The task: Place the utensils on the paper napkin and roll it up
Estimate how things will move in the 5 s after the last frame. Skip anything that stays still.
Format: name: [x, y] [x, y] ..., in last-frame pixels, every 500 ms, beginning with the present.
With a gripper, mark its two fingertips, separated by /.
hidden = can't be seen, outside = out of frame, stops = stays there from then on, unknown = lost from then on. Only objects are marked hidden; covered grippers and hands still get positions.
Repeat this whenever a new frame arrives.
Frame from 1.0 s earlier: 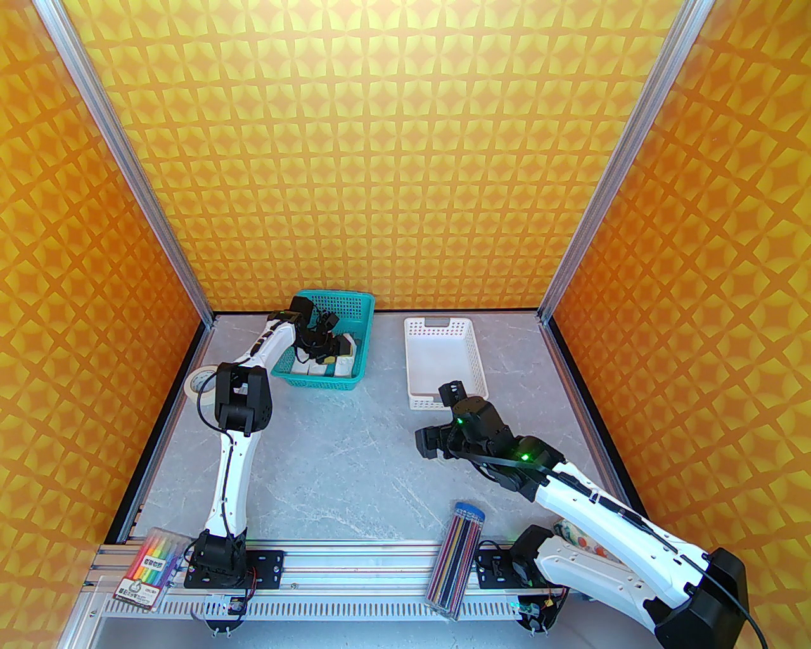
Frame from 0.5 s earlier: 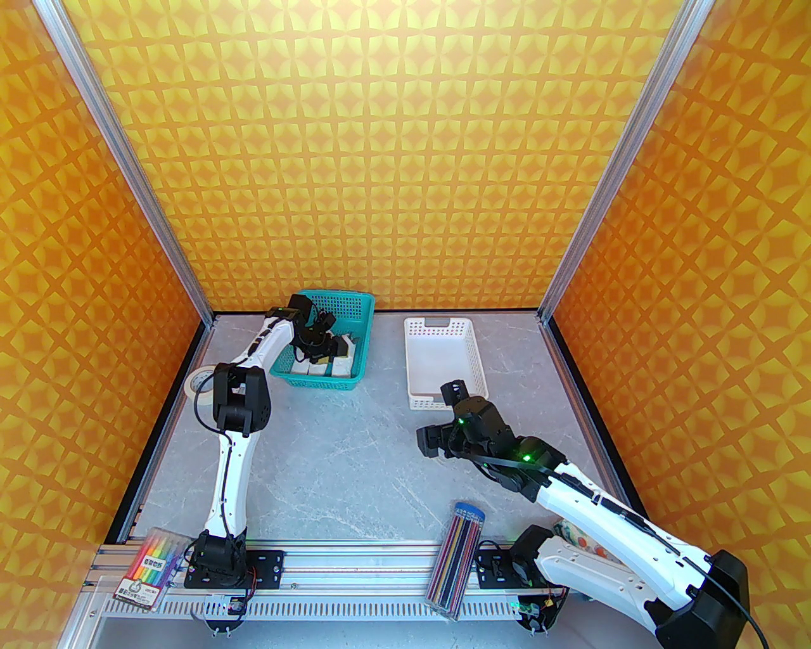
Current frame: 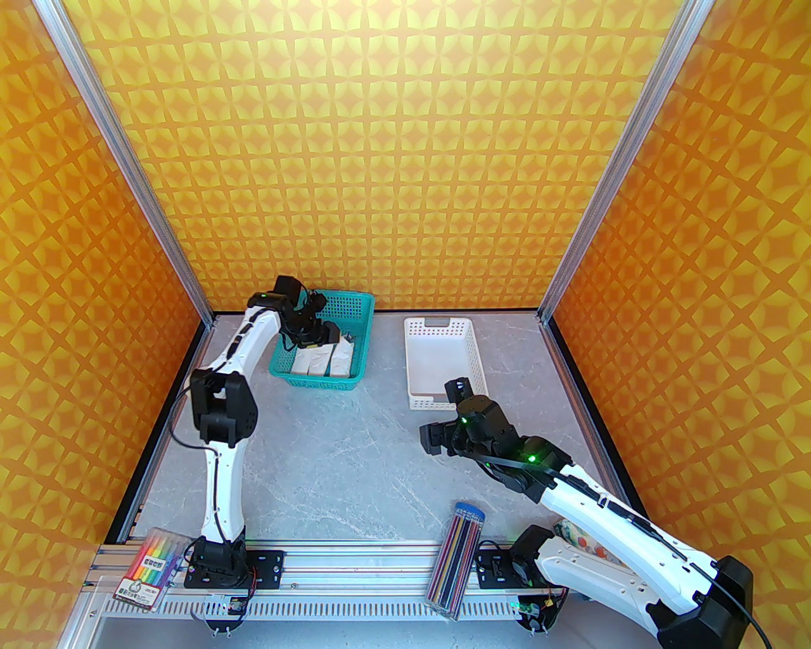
left gripper: [321, 300]/[336, 332] [289, 295]/[318, 335] [257, 289]/[300, 337] [209, 330]/[274, 373] [204, 356]/[265, 392] [205, 355]/[264, 390] [205, 354]/[264, 389] [207, 353]/[262, 388] [208, 352]/[261, 387] [215, 366]/[263, 397] [225, 373]/[266, 401]
right gripper: [426, 437]/[457, 384] [431, 432]/[465, 379] [437, 427]/[473, 374] [450, 426]/[489, 374] [454, 416]/[493, 366] [464, 414]/[502, 373] [474, 412]/[512, 380] [473, 405]/[509, 377] [471, 398]/[507, 374] stops

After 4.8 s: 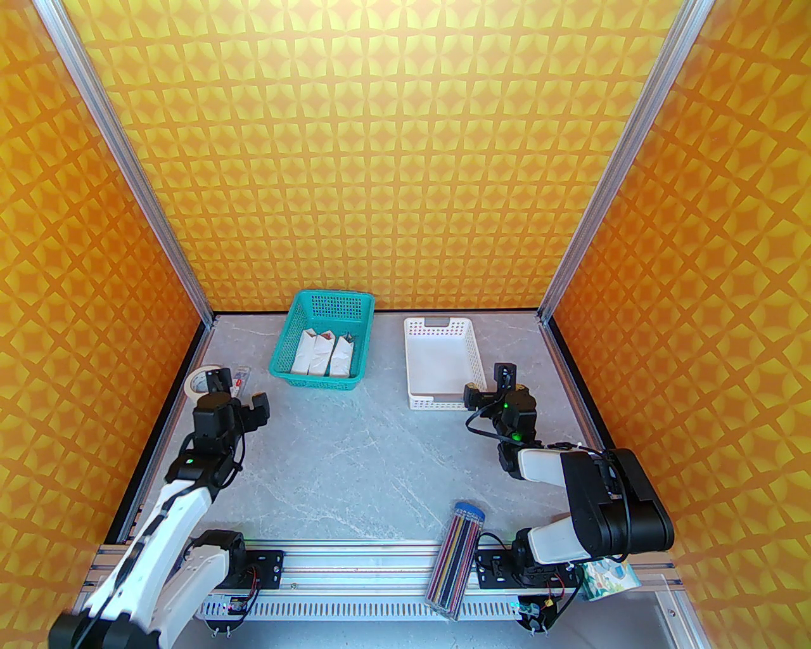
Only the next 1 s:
left gripper: [219, 374]/[264, 403] [233, 371]/[270, 398] [244, 372]/[278, 396]

